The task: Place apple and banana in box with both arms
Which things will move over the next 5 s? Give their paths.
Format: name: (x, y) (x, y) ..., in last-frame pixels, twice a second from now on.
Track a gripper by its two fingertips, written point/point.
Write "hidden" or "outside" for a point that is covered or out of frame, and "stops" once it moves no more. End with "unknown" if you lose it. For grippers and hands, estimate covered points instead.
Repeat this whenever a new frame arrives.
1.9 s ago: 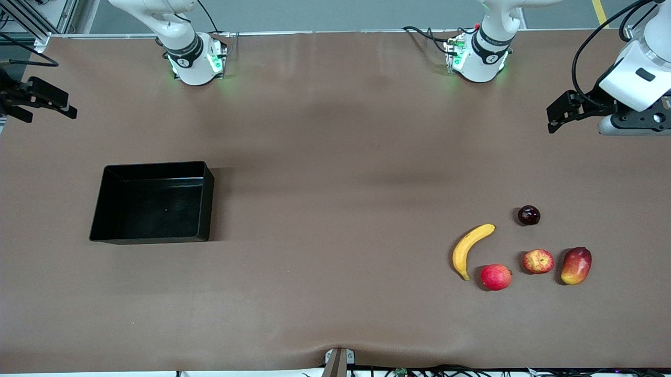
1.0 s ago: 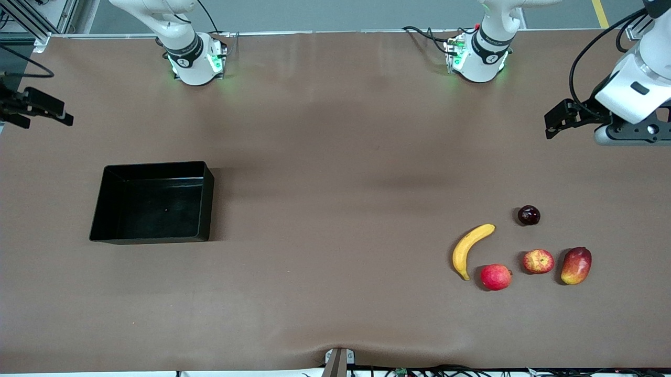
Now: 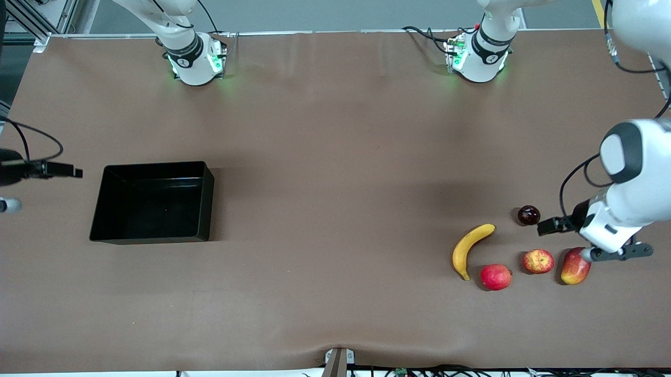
black box: (152, 202) (152, 202) (152, 202) (153, 201) (154, 194) (178, 188) (234, 188) (305, 185) (359, 184) (371, 189) (372, 190)
red-yellow apple: (538, 262) (538, 262) (538, 262) (538, 262) (543, 263) (553, 252) (555, 226) (515, 201) (451, 188) hidden hidden
robot's left gripper: (540, 233)/(573, 229) (531, 253)/(561, 250) (533, 261)/(561, 256) (530, 265)/(555, 261) (534, 267)/(553, 264) (544, 257)/(565, 255) (550, 226)/(574, 225) (505, 203)/(529, 199) (441, 188)/(463, 184) (401, 194)/(422, 188) (388, 192)/(407, 188)
robot's right gripper: (49, 176)/(80, 175) (66, 205)/(94, 204) (82, 209)/(107, 207) (97, 205)/(104, 204) (100, 199)/(102, 199) (118, 191)/(120, 191) (176, 189)/(177, 189) (247, 185)/(249, 185) (306, 180)/(308, 180) (315, 186)/(326, 187) (270, 181)/(300, 185)

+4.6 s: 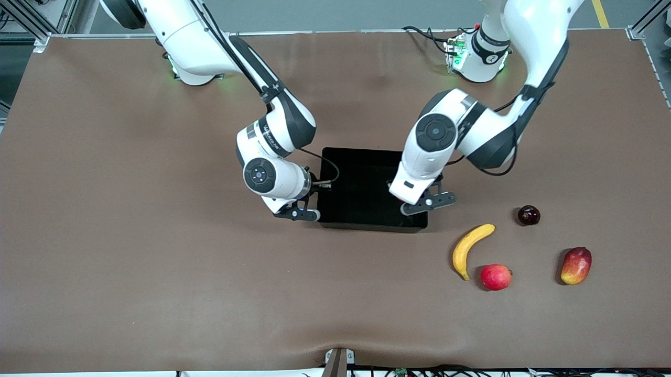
yellow banana: (470, 248) (470, 248) (470, 248) (470, 248) (470, 248) (470, 248) (470, 248) (469, 248) (465, 247) (460, 246) (431, 231)
robot's left gripper: (399, 194)/(419, 189) (388, 192)/(407, 188) (386, 187)/(404, 184) (379, 186)/(406, 182) (408, 202)/(439, 196) (459, 221)/(492, 225) (452, 231)/(479, 242) (452, 236)/(476, 248) (458, 242)/(468, 246) (451, 241)/(462, 246) (427, 226)/(439, 230)
robot's right gripper: (313, 187)/(327, 188) (262, 183)/(292, 186) (185, 184)/(221, 188) (98, 149)/(138, 158) (63, 118)/(106, 119) (42, 112)/(85, 111) (24, 109)/(69, 111) stops

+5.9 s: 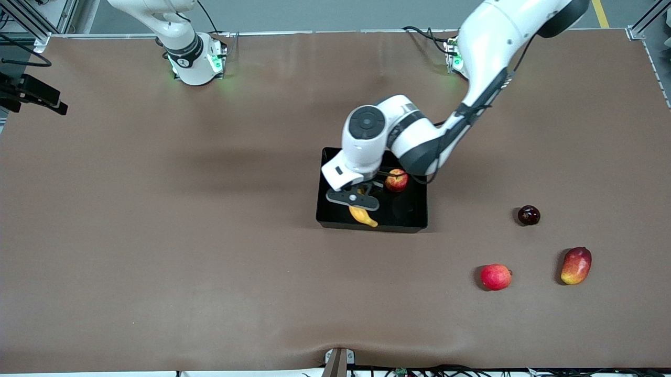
robot's left gripper: (350, 193)/(361, 196) (343, 192)/(354, 195) (347, 196)/(357, 199) (346, 198)/(360, 201) (358, 214)/(389, 217) (429, 219)/(466, 212) (487, 206)/(527, 195) (536, 190)/(582, 184) (566, 160)/(613, 159) (562, 134)/(610, 133) (556, 132)/(603, 134)

